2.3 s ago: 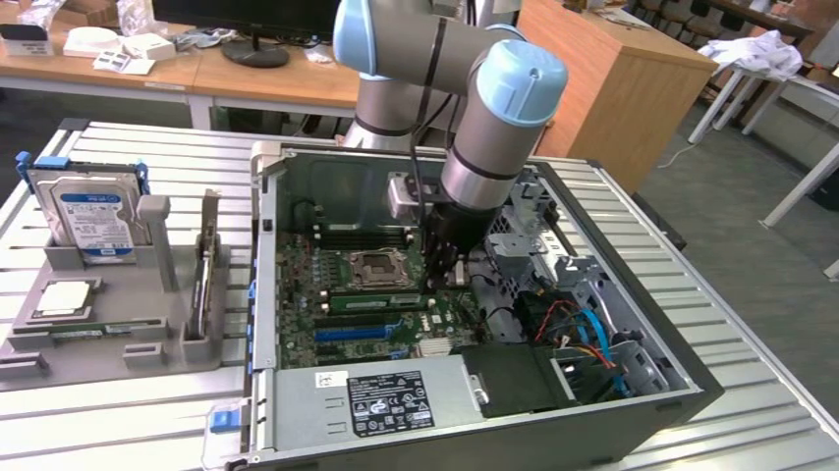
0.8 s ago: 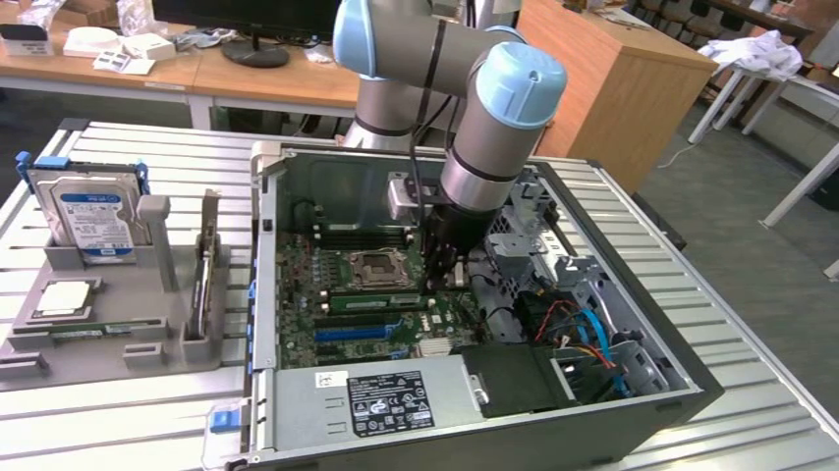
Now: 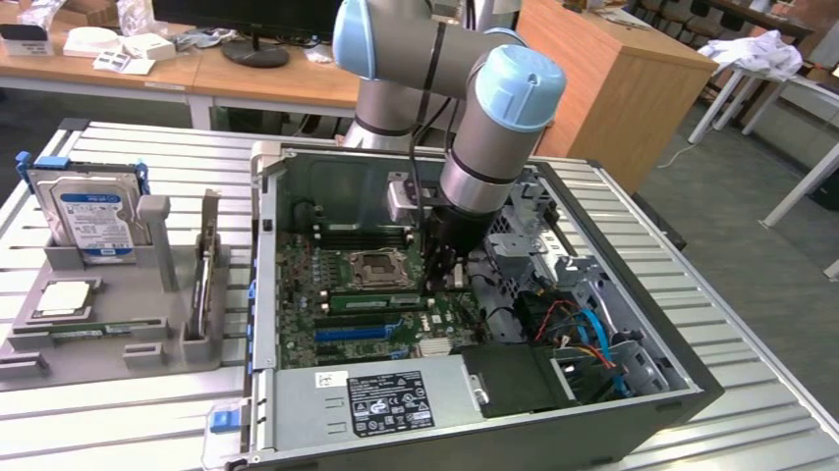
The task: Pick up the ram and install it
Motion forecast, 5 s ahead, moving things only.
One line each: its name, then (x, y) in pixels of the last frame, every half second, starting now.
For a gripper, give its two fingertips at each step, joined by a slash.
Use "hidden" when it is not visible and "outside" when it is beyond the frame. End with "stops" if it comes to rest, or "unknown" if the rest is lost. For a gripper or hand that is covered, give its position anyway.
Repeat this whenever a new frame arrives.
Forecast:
gripper: (425, 295)/(425, 295) (425, 295)/(425, 296) (425, 295)/(425, 296) (425, 296)/(425, 296) (425, 296)/(425, 296) (426, 292)/(426, 292) (428, 287)/(428, 287) (429, 281)/(430, 282) (430, 279)/(430, 280) (429, 279)/(429, 280) (419, 279)/(419, 279)

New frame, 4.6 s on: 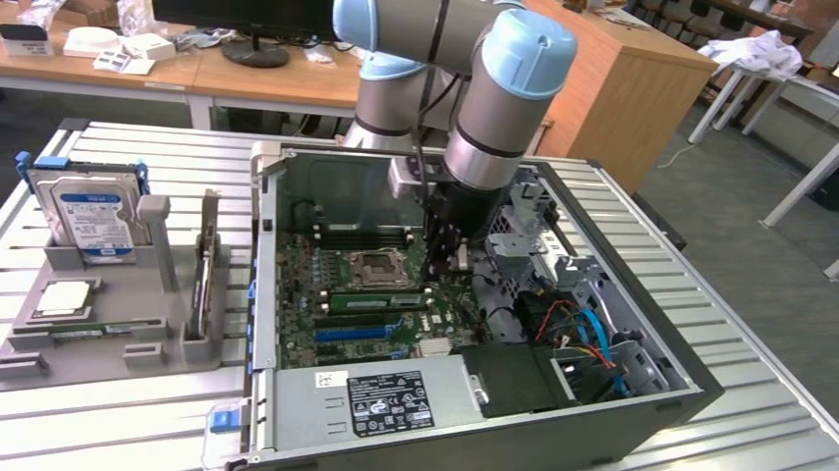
gripper: (427, 279)/(427, 280) (417, 279)/(417, 279) (406, 278)/(407, 279) (395, 278)/(395, 279) (383, 278)/(383, 279) (373, 279)/(373, 279) (366, 279)/(366, 279) (366, 279)/(366, 280) (366, 281)/(367, 281) stops

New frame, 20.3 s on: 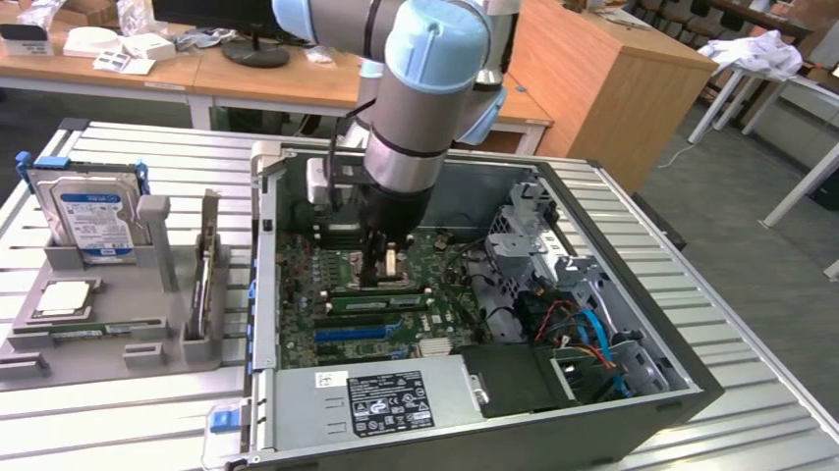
gripper: (366, 285)/(366, 286) (368, 276)/(368, 276) (370, 267)/(370, 268) (372, 260)/(372, 260) (373, 251)/(373, 252) (375, 244)/(375, 244) (377, 238)/(377, 238) (377, 237)/(377, 237) (381, 237)/(381, 237) (389, 237)/(389, 237) (397, 237)/(397, 238)

